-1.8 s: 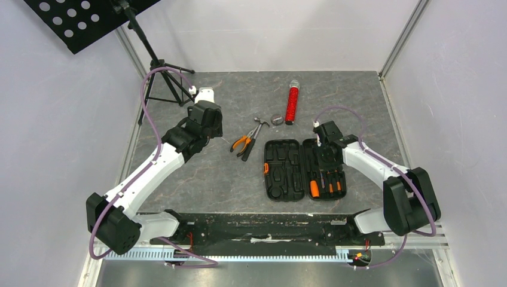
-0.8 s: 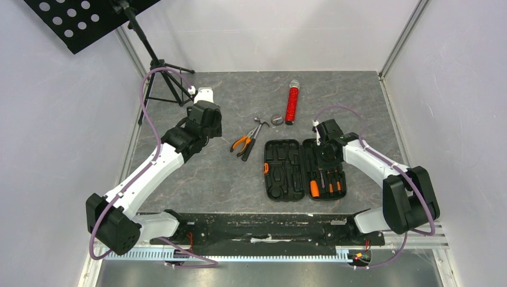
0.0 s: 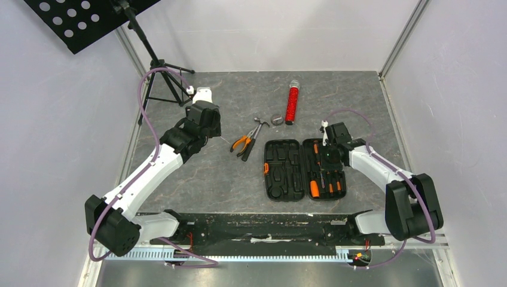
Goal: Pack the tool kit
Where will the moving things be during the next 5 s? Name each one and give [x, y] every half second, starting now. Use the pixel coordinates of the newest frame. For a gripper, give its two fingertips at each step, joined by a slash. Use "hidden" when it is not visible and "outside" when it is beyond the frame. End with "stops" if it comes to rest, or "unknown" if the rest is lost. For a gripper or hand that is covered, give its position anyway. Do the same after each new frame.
black tool case: [305, 170] [305, 170] [305, 170] [305, 170] [305, 170] [305, 170] [301, 168] [290, 170] [282, 170] stops
black-handled screwdriver: [321, 169] [321, 169] [321, 169] [321, 169] [321, 169] [321, 169] [318, 168] [306, 169] [299, 170] stops
robot's left gripper: [201, 125]/[215, 124] [200, 125]/[215, 124] [200, 124]/[214, 123] [200, 124]/[214, 123] [200, 124]/[214, 123] [200, 124]/[214, 123] [200, 124]/[215, 124] [220, 131]/[233, 132] [269, 156]/[279, 160] [300, 184]/[304, 189] [300, 188]/[303, 193]
robot's right gripper: [321, 172]/[321, 172] [321, 168]/[323, 167] [323, 167]/[323, 167] [323, 171]/[323, 171] [321, 168]/[321, 168] [321, 171]/[321, 171] [316, 169]/[316, 169] [299, 170]/[299, 170] [304, 164]/[308, 164] [300, 155]/[303, 155] [298, 154]/[301, 153]

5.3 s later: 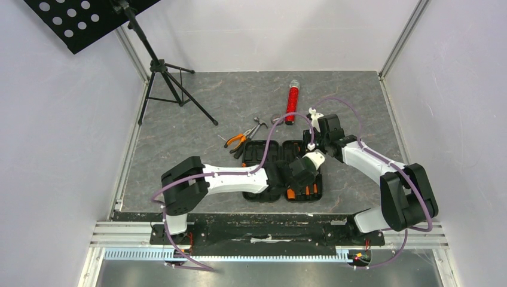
robot's left gripper: [298, 177]/[304, 183] [295, 179]/[305, 184] [295, 184]/[303, 187] [298, 185]/[302, 186] [298, 184]/[300, 185] [298, 185]/[299, 185] [297, 185]/[298, 186] [291, 178]/[301, 178] [300, 168]/[300, 168] [296, 173]/[296, 173] [299, 173]/[299, 173]

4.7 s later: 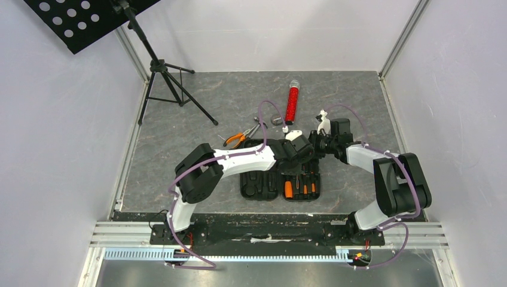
robot's left gripper: [296, 173]/[296, 173] [300, 175]/[300, 175] [297, 175]/[297, 175] [300, 174]/[300, 174] [278, 150]/[278, 150] [243, 157]/[244, 157] [239, 162]/[240, 161] [236, 165]/[237, 164] [235, 166]/[236, 166] [231, 162]/[232, 161] [229, 163]/[230, 162]
robot's right gripper: [298, 153]/[298, 153] [298, 155]/[298, 155] [298, 156]/[298, 156] [300, 158]/[300, 158] [300, 158]/[300, 158] [293, 174]/[293, 174] [294, 171]/[294, 171] [295, 170]/[295, 170] [293, 170]/[293, 170] [293, 167]/[293, 167] [290, 163]/[291, 163]

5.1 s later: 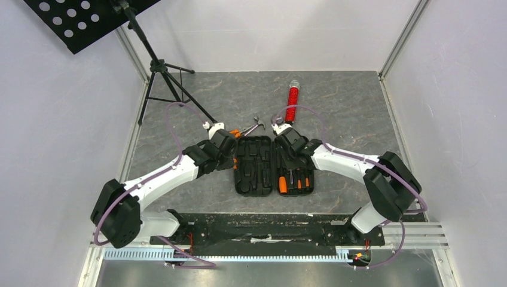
black tool case: [274, 166] [274, 166] [280, 171] [296, 183] [298, 178] [298, 174] stops
black-handled screwdriver: [291, 164] [291, 164] [297, 169] [313, 184] [315, 179] [315, 174] stops
round tape measure: [276, 120] [276, 120] [276, 120] [276, 120] [276, 120] [276, 120] [276, 120] [277, 120] [277, 149] [274, 184] [270, 194]
robot's left gripper: [230, 162]/[232, 162] [233, 150]/[244, 149] [240, 160]/[244, 160] [259, 172]/[262, 171] [256, 160]/[262, 158] [219, 127]/[236, 123] [194, 116]/[215, 114] [187, 116]/[208, 114] [184, 116]/[205, 114] [176, 126]/[197, 123] [175, 126]/[196, 123]
robot's right gripper: [290, 163]/[292, 162] [288, 142]/[299, 138] [302, 155]/[313, 152] [304, 153]/[317, 151] [293, 141]/[306, 137] [267, 115]/[280, 106] [272, 123]/[283, 114] [274, 123]/[281, 117] [271, 144]/[279, 135] [269, 186]/[275, 176] [264, 195]/[270, 185]

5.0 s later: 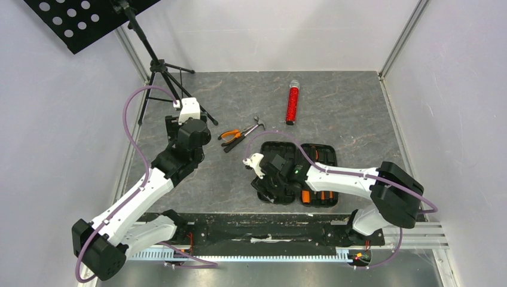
robot's left gripper: [175, 126]/[196, 123] [175, 126]/[196, 123] [175, 126]/[196, 123] [175, 126]/[196, 123] [176, 126]/[196, 123] [176, 126]/[196, 123] [176, 126]/[196, 123] [189, 125]/[208, 125] [226, 128]/[239, 131] [242, 135]/[250, 137] [248, 141]/[253, 142]
robot's right gripper: [264, 196]/[270, 185] [264, 198]/[272, 184] [263, 193]/[271, 182] [263, 194]/[269, 186] [261, 195]/[270, 183] [260, 189]/[266, 181] [264, 196]/[270, 188] [260, 194]/[270, 180] [281, 167]/[296, 156] [289, 172]/[304, 163] [289, 172]/[304, 163]

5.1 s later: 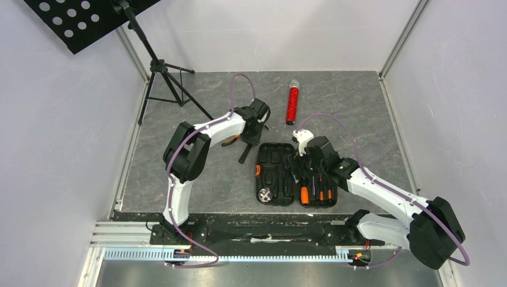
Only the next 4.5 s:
black-handled claw hammer: [253, 142] [254, 142] [257, 141] [264, 139] [280, 165] [281, 170] stops
robot's left gripper: [250, 143]/[255, 145] [252, 141]/[258, 143] [256, 138]/[256, 138] [269, 134]/[269, 134] [280, 164]/[280, 164] [282, 167]/[282, 167] [281, 165]/[283, 165] [282, 155]/[284, 155] [274, 161]/[275, 161] [285, 174]/[286, 174]
robot's right gripper: [289, 173]/[304, 164] [290, 174]/[304, 165] [291, 173]/[306, 165] [294, 171]/[310, 162] [300, 173]/[317, 165] [301, 173]/[318, 165] [301, 173]/[318, 166] [297, 175]/[312, 168] [286, 148]/[291, 146] [281, 148]/[284, 147]

